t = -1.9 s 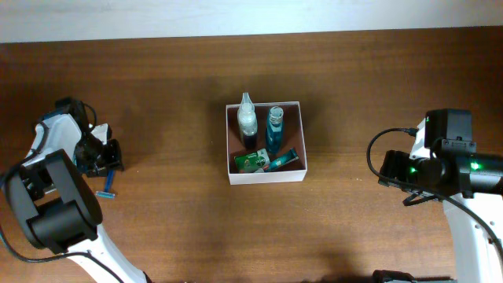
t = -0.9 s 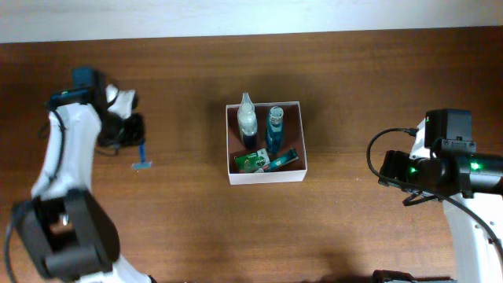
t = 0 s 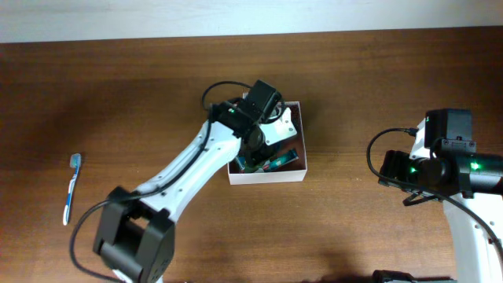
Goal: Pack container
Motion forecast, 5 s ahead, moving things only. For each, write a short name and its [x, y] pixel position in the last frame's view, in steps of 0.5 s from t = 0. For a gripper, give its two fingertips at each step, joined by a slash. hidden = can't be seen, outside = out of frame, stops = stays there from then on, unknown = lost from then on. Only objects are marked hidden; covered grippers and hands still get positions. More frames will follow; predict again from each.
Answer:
blue and white toothbrush: [72, 188] [72, 188] [72, 188] [77, 187] [82, 187] [86, 186] [93, 175] [176, 140] [238, 151] hidden hidden
robot's left gripper: [263, 148]/[264, 149] [237, 122]/[259, 155] [50, 128]/[96, 121] [51, 178]/[88, 163] [73, 185]/[94, 176] [83, 183]/[86, 181] [92, 175]/[94, 174] [164, 115]/[166, 115] [252, 145]/[253, 147] [267, 149]/[268, 151] [275, 149]/[276, 151]

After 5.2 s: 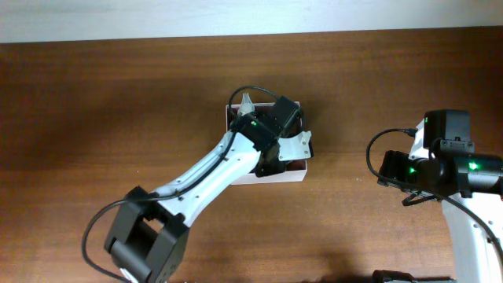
robot's left gripper: [271, 156]/[272, 160] [256, 124]/[269, 162] [140, 96]/[183, 107] [123, 107]/[167, 111] [107, 172]/[159, 178] [112, 194]/[162, 201] [114, 201]/[163, 207] [114, 201]/[163, 207] [114, 201]/[163, 207] [114, 201]/[163, 207] [114, 209]/[163, 215]
robot's right gripper: [381, 172]/[410, 181] [380, 171]/[410, 181] [339, 133]/[380, 131] [342, 135]/[385, 129] [368, 194]/[415, 190] [367, 195]/[415, 191] [366, 183]/[412, 180] [351, 167]/[395, 162] [346, 174]/[386, 170] stops

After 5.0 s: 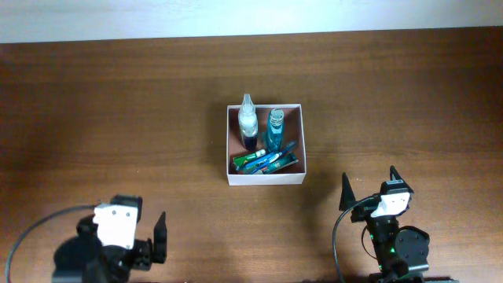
robot's left gripper: [114, 209]/[163, 215] [114, 187]/[162, 190] [116, 172]/[163, 173] [124, 181]/[167, 180] stops

